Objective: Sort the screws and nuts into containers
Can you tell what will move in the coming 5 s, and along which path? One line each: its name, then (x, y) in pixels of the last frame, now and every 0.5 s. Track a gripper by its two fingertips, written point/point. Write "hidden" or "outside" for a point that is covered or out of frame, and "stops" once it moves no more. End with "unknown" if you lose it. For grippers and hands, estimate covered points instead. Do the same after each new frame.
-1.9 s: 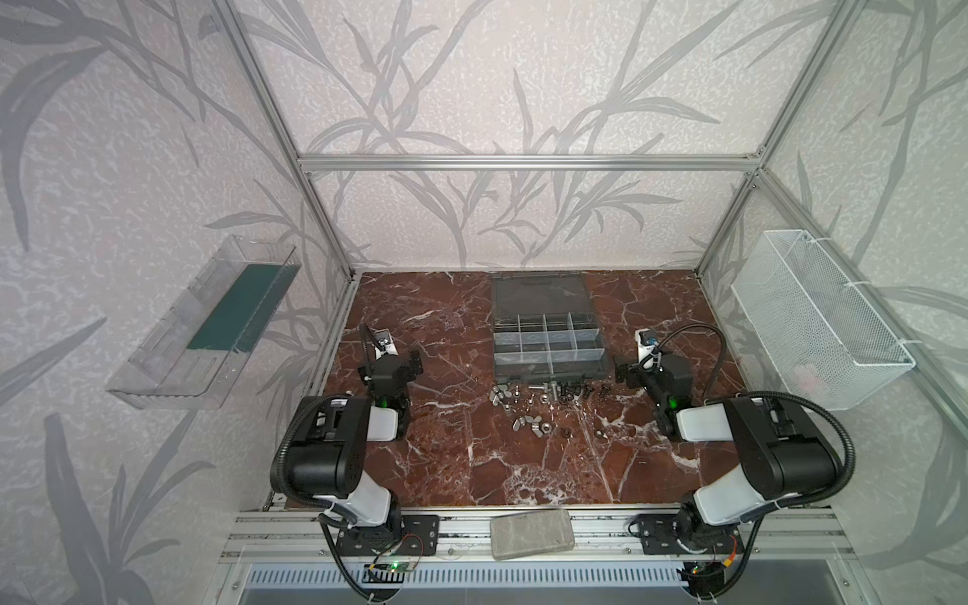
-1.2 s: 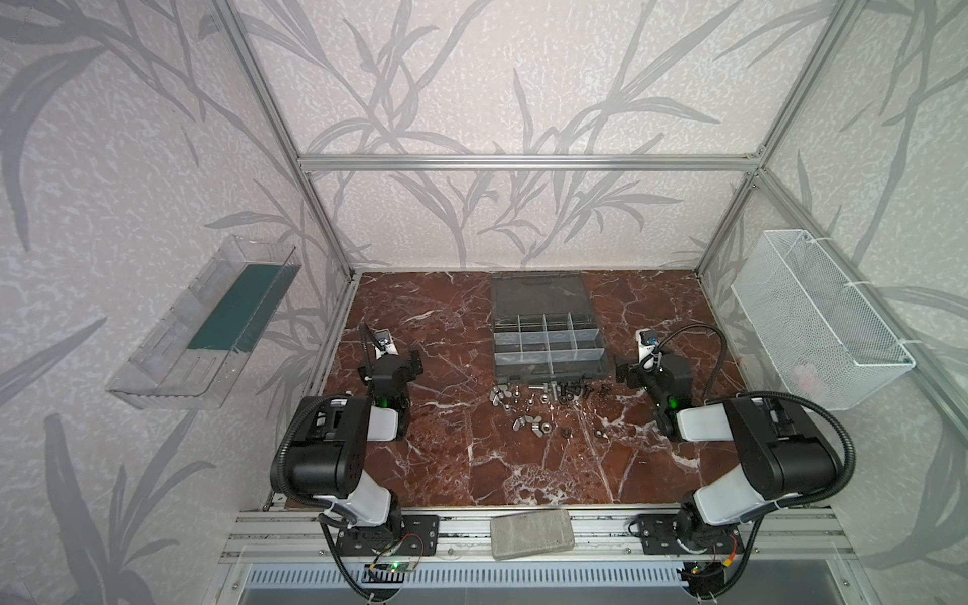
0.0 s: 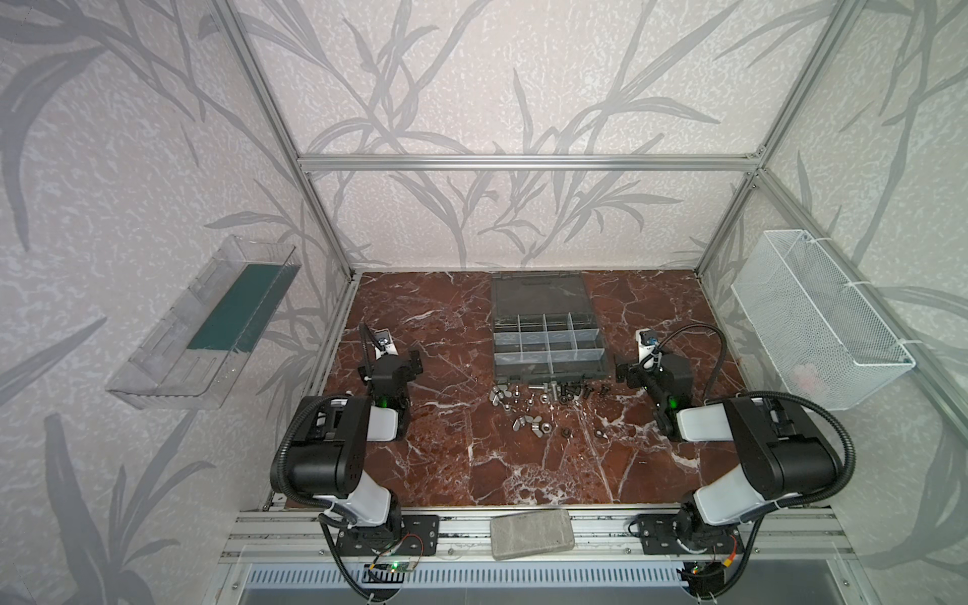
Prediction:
left gripper: (413, 349)/(420, 366) (417, 352)/(424, 368) (418, 352)/(424, 368) (420, 352)/(426, 369) (422, 352)/(428, 369) (417, 346)/(423, 362) (423, 342)/(430, 360) (432, 348)/(439, 365) stops
right gripper: (617, 380)/(619, 365) (617, 380)/(619, 365) (617, 380)/(619, 365) (617, 380)/(619, 365) (617, 380)/(619, 365) (618, 381)/(620, 366) (616, 364)/(615, 343) (573, 418)/(568, 397) (551, 436)/(542, 419) (531, 442)/(517, 425) (537, 443)/(525, 427)

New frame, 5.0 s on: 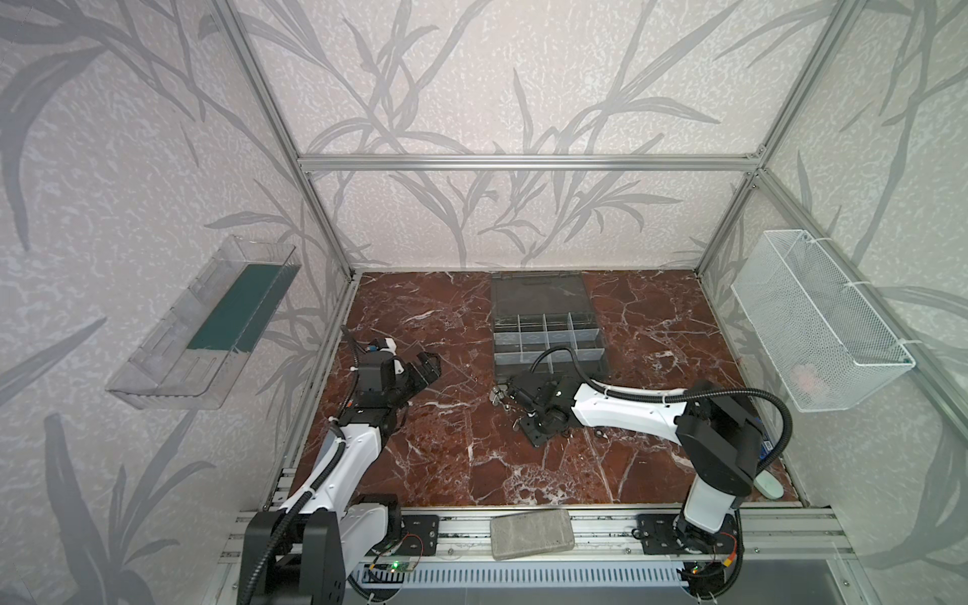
right gripper: (537, 443)/(525, 427) (538, 441)/(527, 425) (538, 439)/(529, 426) (538, 437)/(531, 428) (541, 438)/(533, 429) (538, 400)/(532, 390) (514, 355)/(508, 346) (509, 352)/(502, 343) (510, 354)/(502, 343) (527, 370)/(518, 358) (553, 416)/(541, 404)

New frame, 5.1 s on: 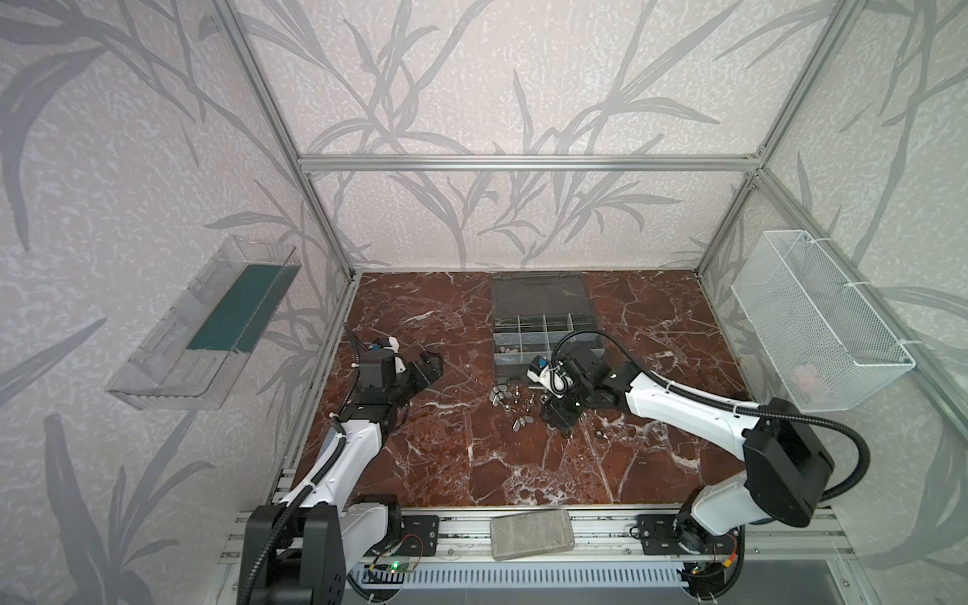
right gripper: (560, 430)/(546, 417) (554, 439)/(538, 431) (548, 439)/(531, 433) (540, 436)/(525, 431) (532, 431)/(521, 426) (531, 430)/(523, 425) (533, 428)/(525, 423) (529, 394)/(521, 389) (517, 349)/(509, 343) stops

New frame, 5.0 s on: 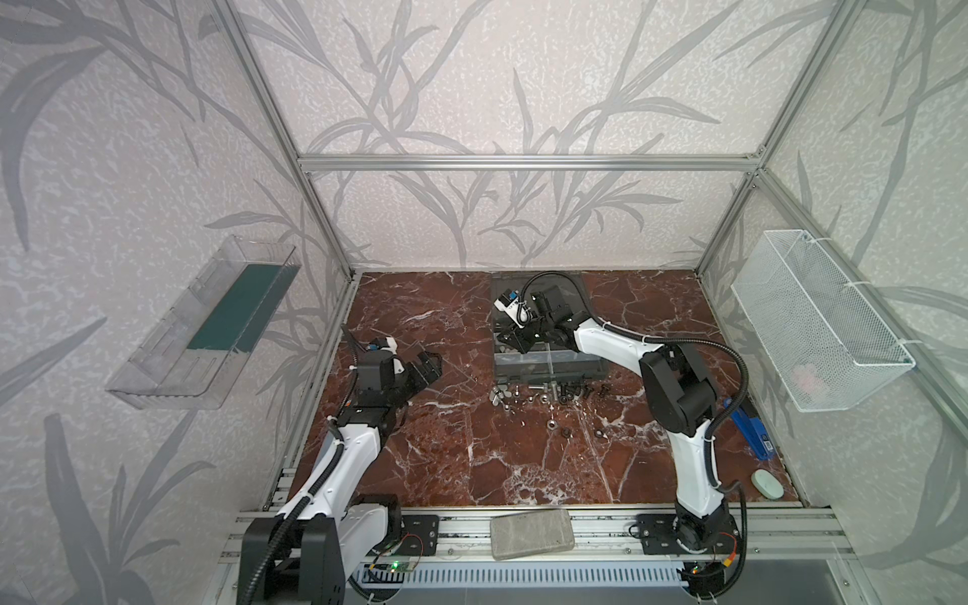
right gripper: (511, 346)/(504, 340) (514, 349)/(502, 340) (526, 358)/(514, 349) (529, 399)/(517, 390) (525, 411)/(513, 402) (519, 415)/(507, 405) (515, 416)/(504, 407) (512, 414)/(504, 406) (512, 409)/(504, 402) (516, 387)/(508, 379) (519, 353)/(511, 345)

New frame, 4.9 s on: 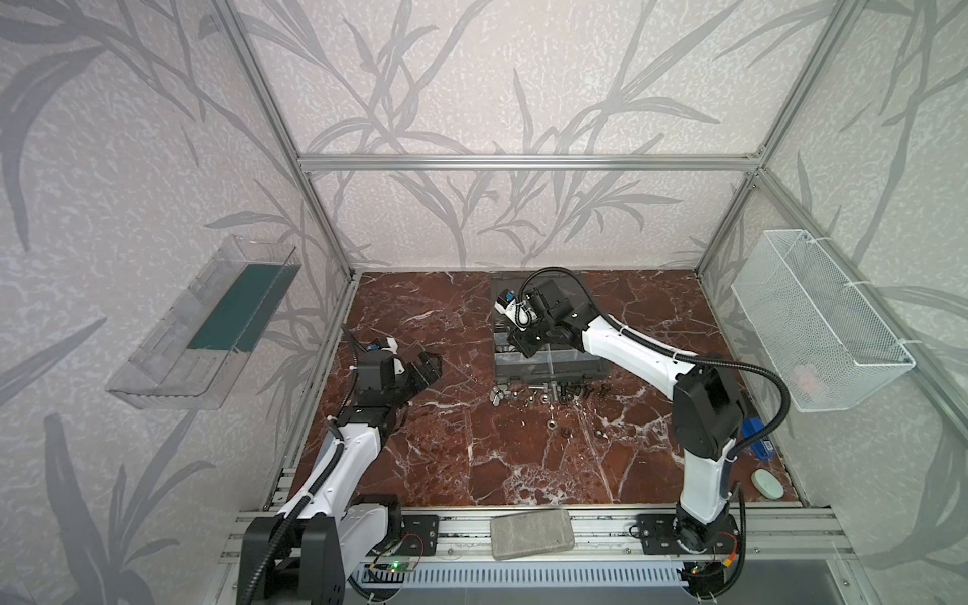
right gripper: (520, 352)/(513, 345) (515, 354)/(507, 346) (517, 356)/(508, 346) (520, 357)/(510, 346) (529, 368)/(518, 355) (549, 396)/(540, 381) (528, 412)/(519, 398) (528, 413)/(519, 399) (528, 412)/(521, 401) (529, 410)/(523, 400) (531, 404)/(525, 395)

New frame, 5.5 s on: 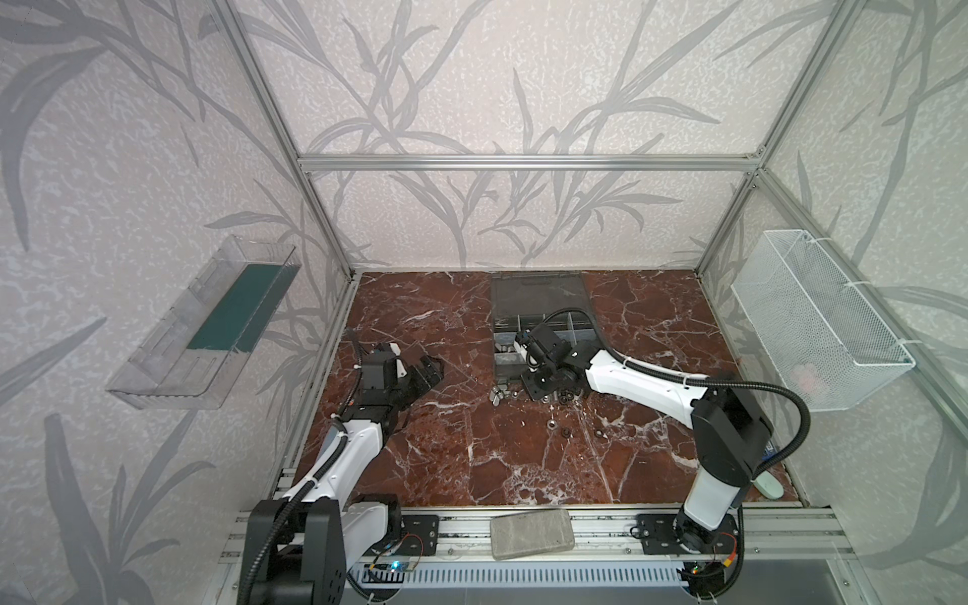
right gripper: (534, 398)/(528, 389) (527, 358)/(521, 349) (518, 353)/(512, 344) (515, 356)/(509, 346) (518, 357)/(509, 345) (528, 371)/(518, 359) (539, 417)/(525, 407) (534, 416)/(520, 408) (528, 414)/(514, 407) stops

